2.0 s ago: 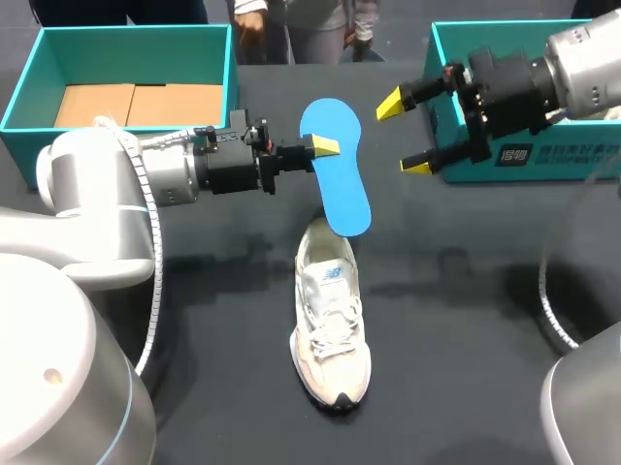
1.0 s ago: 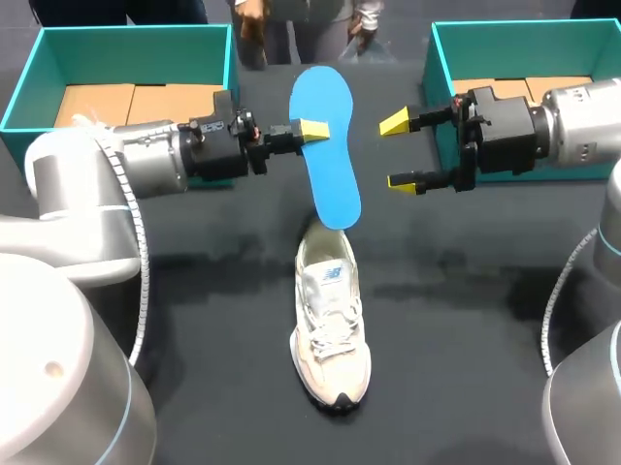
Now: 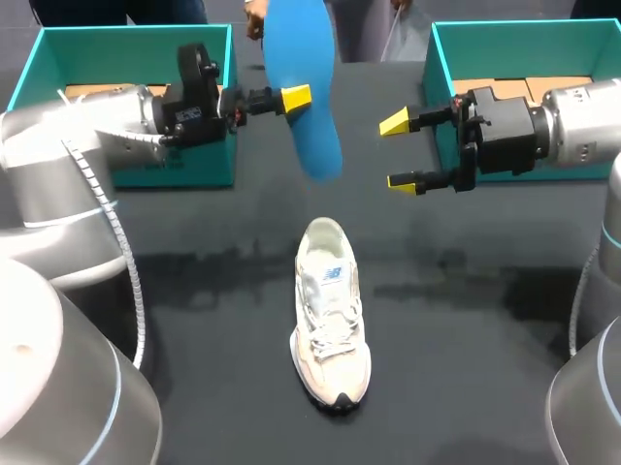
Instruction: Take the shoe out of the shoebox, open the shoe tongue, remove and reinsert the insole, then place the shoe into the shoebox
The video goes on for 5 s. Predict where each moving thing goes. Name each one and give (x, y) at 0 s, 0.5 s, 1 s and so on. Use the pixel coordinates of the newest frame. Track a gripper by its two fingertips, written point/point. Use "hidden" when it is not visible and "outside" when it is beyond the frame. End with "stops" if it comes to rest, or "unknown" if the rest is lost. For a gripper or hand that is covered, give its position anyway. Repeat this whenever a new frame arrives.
blue and black insole: (304, 79) (303, 77) (302, 75) (301, 87) (301, 108) (300, 129) (309, 135) (317, 134) (331, 141) (339, 140) (343, 139)
robot's left gripper: (310, 90)/(310, 91) (314, 86)/(314, 88) (306, 89)/(306, 92) (306, 98)/(306, 102) (309, 117)/(309, 120) (306, 129)/(306, 132) (313, 128)/(313, 130) (321, 128)/(321, 130) (335, 134)/(334, 136) (344, 134)/(343, 136) (345, 132)/(345, 134)
robot's right gripper: (379, 130)/(387, 177) (379, 130)/(386, 177) (379, 130)/(386, 177) (379, 130)/(386, 177) (379, 130)/(386, 177) (379, 130)/(386, 177) (379, 130)/(386, 177) (376, 136)/(382, 179) (361, 147)/(366, 173) (346, 148)/(350, 164) (340, 148)/(342, 160)

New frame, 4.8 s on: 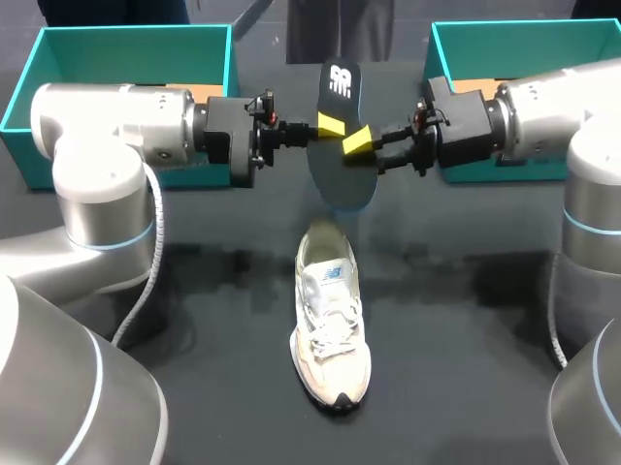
blue and black insole: (342, 139) (344, 140) (346, 139) (351, 135) (358, 133) (356, 137) (353, 142) (348, 145) (342, 148) (336, 151) (329, 158)
robot's left gripper: (344, 132)/(343, 134) (347, 133)/(347, 135) (347, 134)/(347, 136) (338, 124)/(336, 144) (306, 118)/(295, 170) (296, 119)/(285, 175) (274, 148)/(263, 207) (267, 153)/(254, 211) (257, 190)/(245, 241) (266, 198)/(251, 245) (265, 222)/(253, 267)
robot's right gripper: (342, 147)/(345, 161) (339, 151)/(341, 158) (339, 156)/(340, 158) (345, 151)/(345, 153) (358, 143)/(359, 145) (359, 146)/(359, 147) (351, 161)/(351, 162) (345, 164)/(345, 165) (334, 169)/(335, 170) (329, 172)/(330, 173) (318, 184)/(318, 184)

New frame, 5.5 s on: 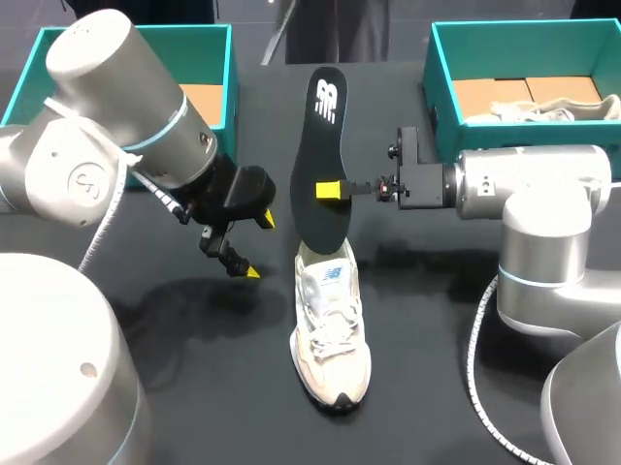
blue and black insole: (322, 166) (326, 168) (330, 171) (331, 174) (332, 178) (334, 185) (335, 195) (333, 208) (329, 219) (330, 229) (326, 233)
robot's left gripper: (267, 231)/(255, 275) (274, 231)/(263, 276) (281, 241)/(275, 285) stops
robot's right gripper: (316, 189)/(316, 189) (318, 190)/(318, 189) (324, 197)/(324, 196) (324, 199)/(324, 198) (323, 202)/(323, 201) (325, 212)/(326, 211) (326, 223)/(326, 222) (326, 239)/(326, 238) (321, 252)/(322, 251) (324, 263)/(324, 263) (321, 270)/(321, 270)

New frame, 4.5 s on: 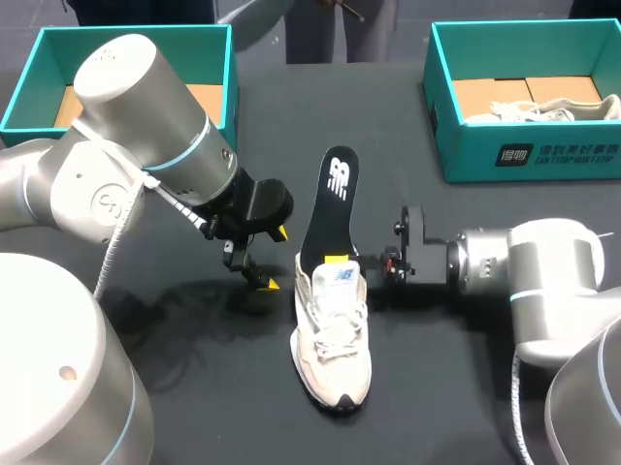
blue and black insole: (330, 229) (326, 233) (322, 232) (321, 230) (321, 230) (322, 230) (325, 229) (326, 243) (327, 258) stops
robot's right gripper: (324, 263)/(324, 263) (321, 270)/(321, 270) (316, 269)/(317, 267) (314, 264)/(315, 261) (313, 258)/(313, 254) (310, 245)/(310, 240) (311, 232)/(311, 231) (312, 246)/(312, 246) (312, 267)/(313, 266) (309, 268)/(310, 264) (309, 255)/(311, 251)

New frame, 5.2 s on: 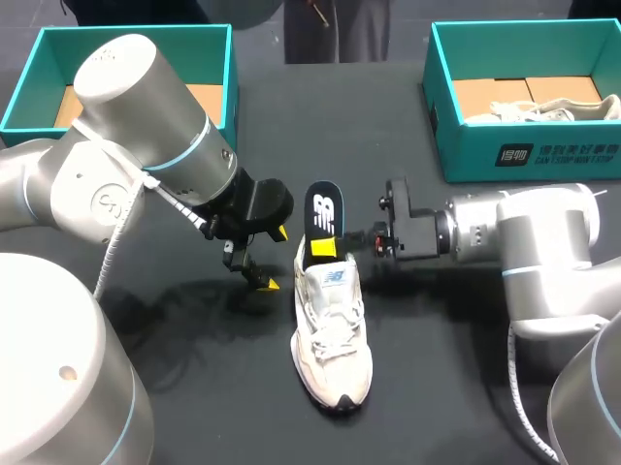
blue and black insole: (327, 259) (327, 264) (328, 280) (327, 282) (327, 285) (327, 293) (328, 299) (329, 304) (329, 307) (329, 313) (330, 315)
robot's right gripper: (311, 247)/(312, 243) (312, 247)/(312, 246) (312, 264)/(312, 264) (309, 264)/(310, 261) (312, 245)/(314, 242) (313, 248)/(313, 247) (314, 265)/(314, 264) (309, 260)/(313, 256) (314, 248)/(314, 247) (313, 263)/(314, 263) (308, 257)/(315, 252)

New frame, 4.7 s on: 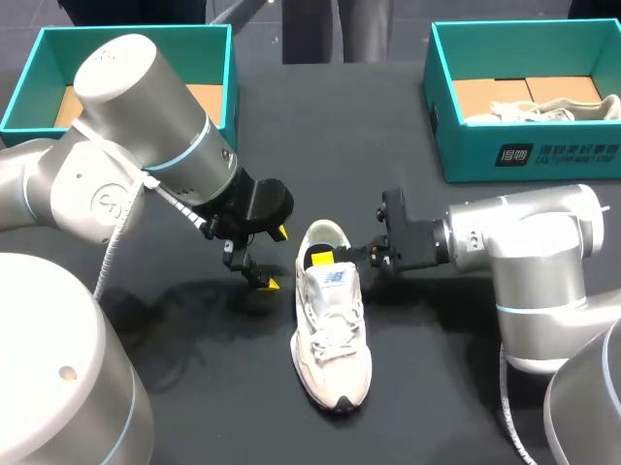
robot's left gripper: (281, 243)/(275, 287) (274, 237)/(267, 282) (258, 232)/(253, 278) (250, 224)/(243, 270) (227, 210)/(218, 257) (200, 194)/(187, 240) (175, 181)/(154, 226) (154, 171)/(128, 214) stops
robot's right gripper: (312, 261)/(313, 260) (308, 255)/(320, 247) (315, 251)/(328, 242) (333, 239)/(349, 231) (364, 228)/(382, 222) (386, 214)/(406, 209) (378, 203)/(390, 202) (341, 205)/(342, 205) (330, 209)/(330, 209) (328, 225)/(328, 225) (317, 236)/(318, 236)

